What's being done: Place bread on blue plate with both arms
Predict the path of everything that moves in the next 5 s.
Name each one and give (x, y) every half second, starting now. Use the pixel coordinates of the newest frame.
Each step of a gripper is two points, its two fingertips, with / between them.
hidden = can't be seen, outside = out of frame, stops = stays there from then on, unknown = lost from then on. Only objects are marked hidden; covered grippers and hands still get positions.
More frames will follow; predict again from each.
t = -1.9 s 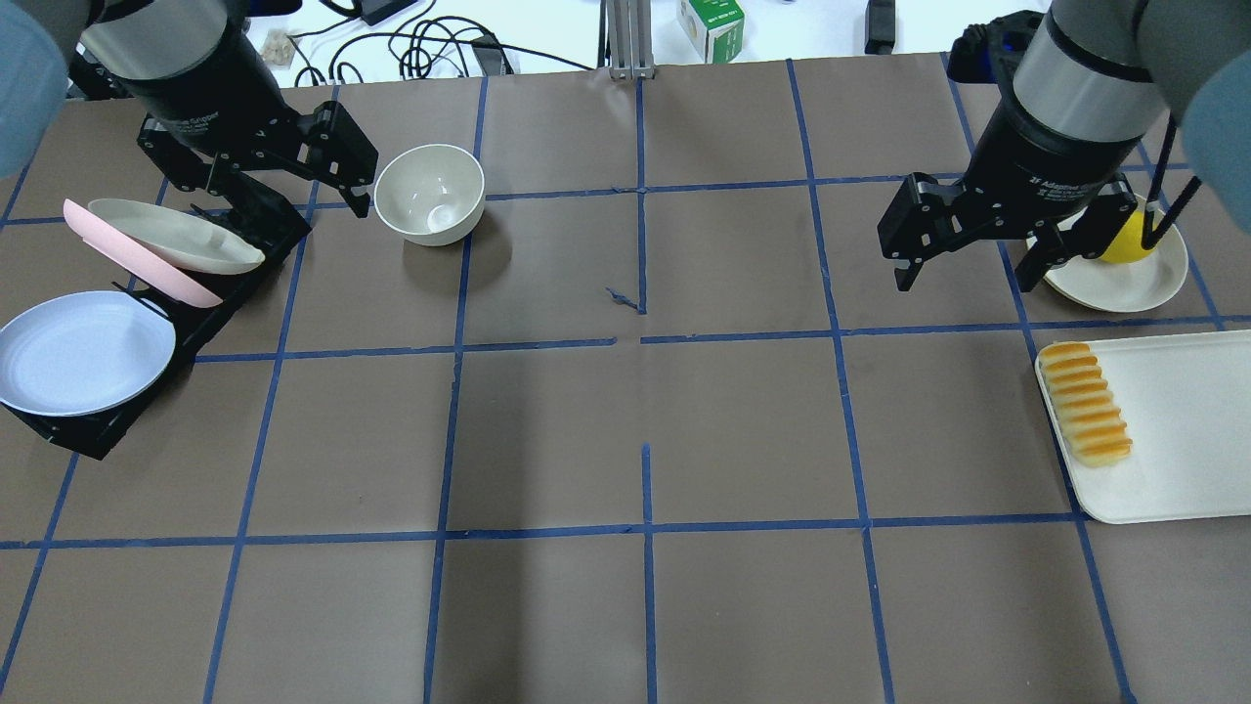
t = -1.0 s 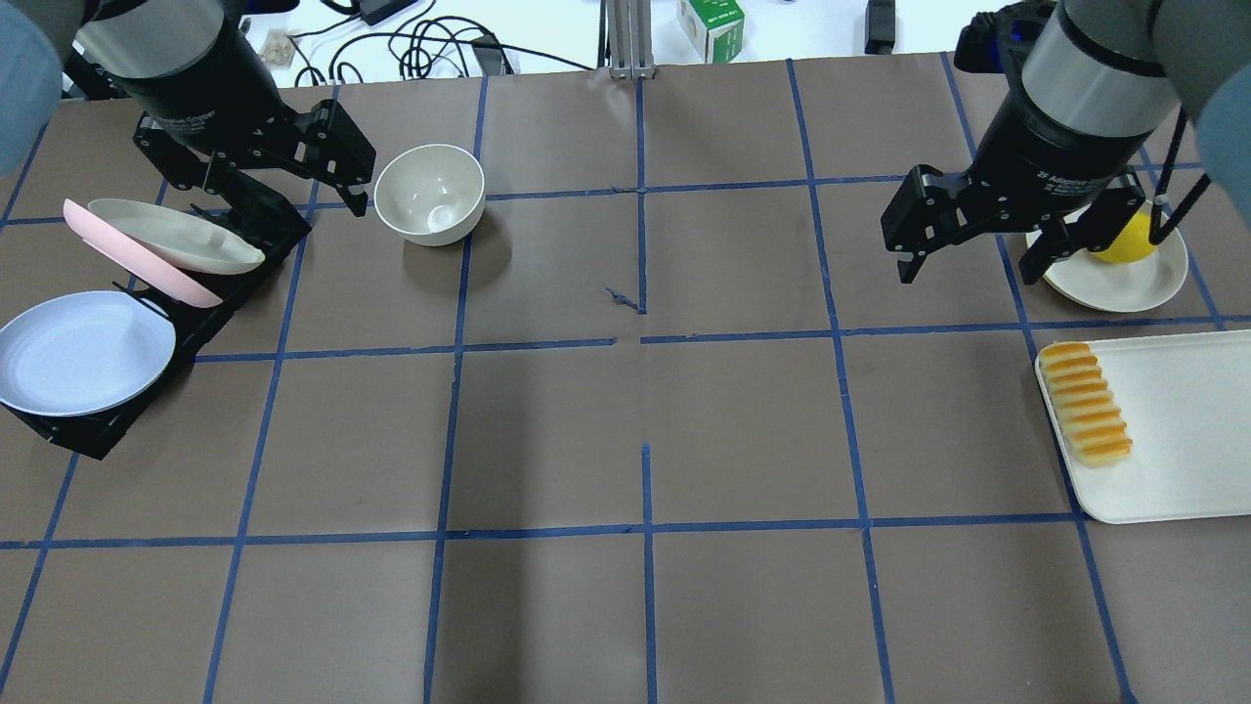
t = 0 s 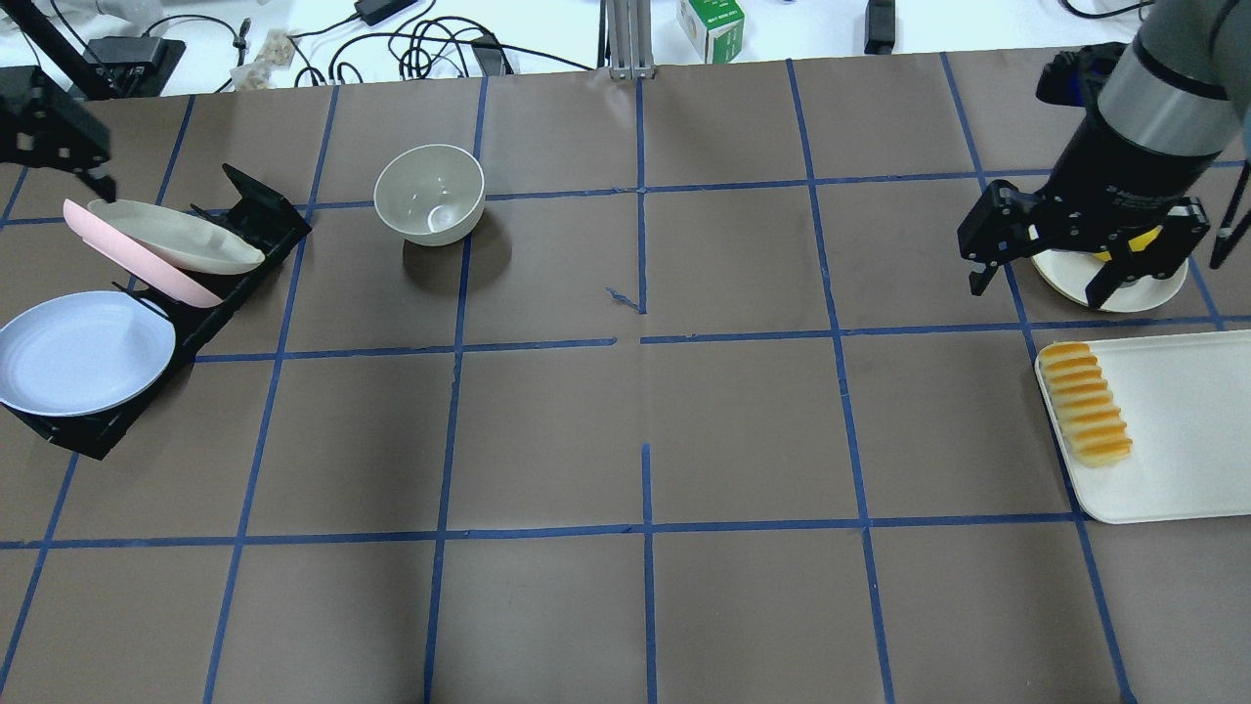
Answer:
blue plate: (82, 354) (82, 354) (82, 354) (82, 354) (82, 356) (82, 361) (83, 365) (73, 368) (44, 373) (160, 369) (431, 339)
ridged yellow bread: (1085, 403) (1085, 403) (1085, 403) (1085, 403) (1085, 403) (1085, 403) (1085, 403) (1085, 403) (1085, 403) (1110, 373) (1117, 306)
robot's left gripper: outside/(18, 235) outside outside/(5, 353) outside/(16, 379) outside/(13, 392) (4, 400)/(15, 394) (8, 393)/(8, 393) outside outside (58, 386)/(58, 386) (351, 350)/(351, 350)
robot's right gripper: (998, 292)/(1102, 305) (1036, 299)/(1130, 305) (1055, 313)/(1138, 311) (1055, 356)/(1133, 352) (1053, 370)/(1128, 366) (1050, 376)/(1124, 373) (1054, 381)/(1125, 379) (1056, 385)/(1110, 384) (1076, 385)/(1086, 385) (1111, 352)/(1119, 352) (1109, 285)/(1116, 285)

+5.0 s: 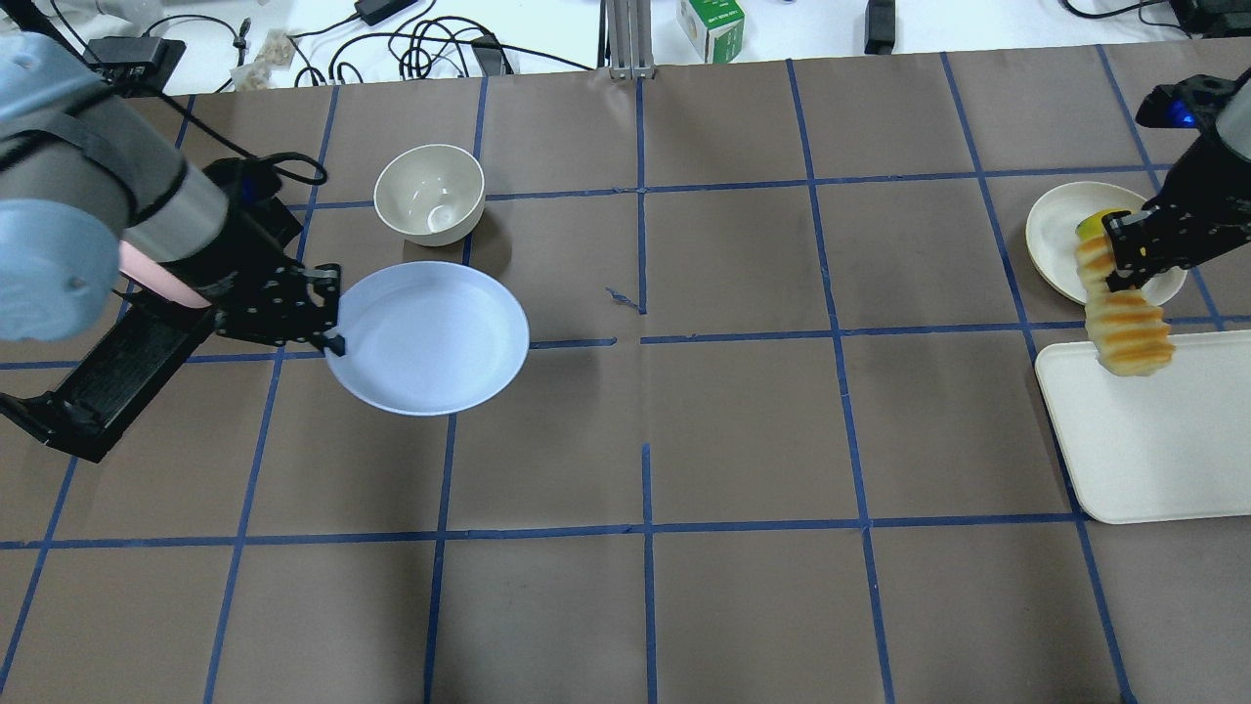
blue plate: (426, 338) (550, 355) (640, 374) stops
ridged yellow bread: (1122, 307) (1002, 287) (885, 271) (767, 292) (680, 331) (662, 352) (645, 372) stops
robot's left gripper: (339, 351)/(339, 351) (517, 365)/(517, 365) (570, 392)/(570, 392) (511, 340)/(550, 327) (362, 264)/(448, 259) (268, 252)/(369, 255) (263, 238)/(363, 242) (257, 219)/(360, 216) stops
robot's right gripper: (1113, 287)/(1121, 287) (991, 255)/(999, 255) (884, 247)/(891, 248) (766, 257)/(773, 258) (671, 299)/(678, 299) (645, 334)/(651, 333) (636, 345)/(641, 345) (618, 345)/(658, 341) (632, 289)/(707, 285) (772, 244)/(860, 246) (832, 249)/(933, 252)

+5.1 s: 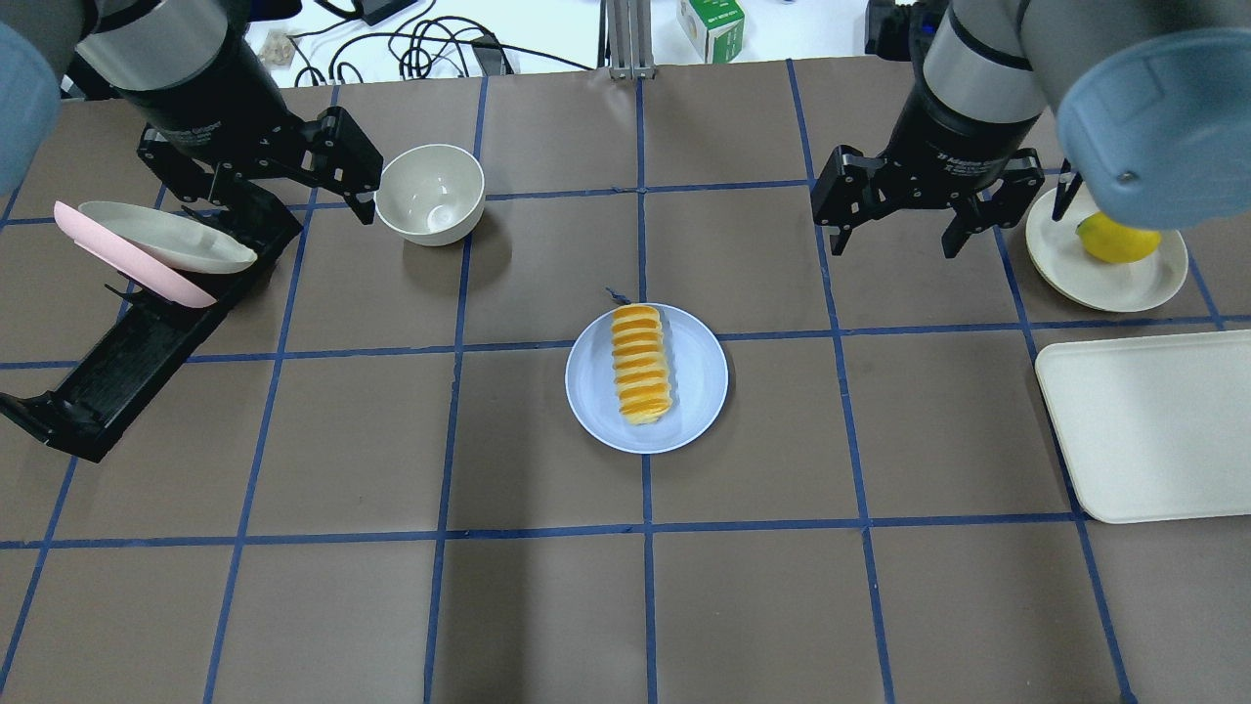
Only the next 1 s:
robot's right gripper: (838, 248)/(941, 251) (857, 267)/(966, 270) (866, 268)/(977, 269)

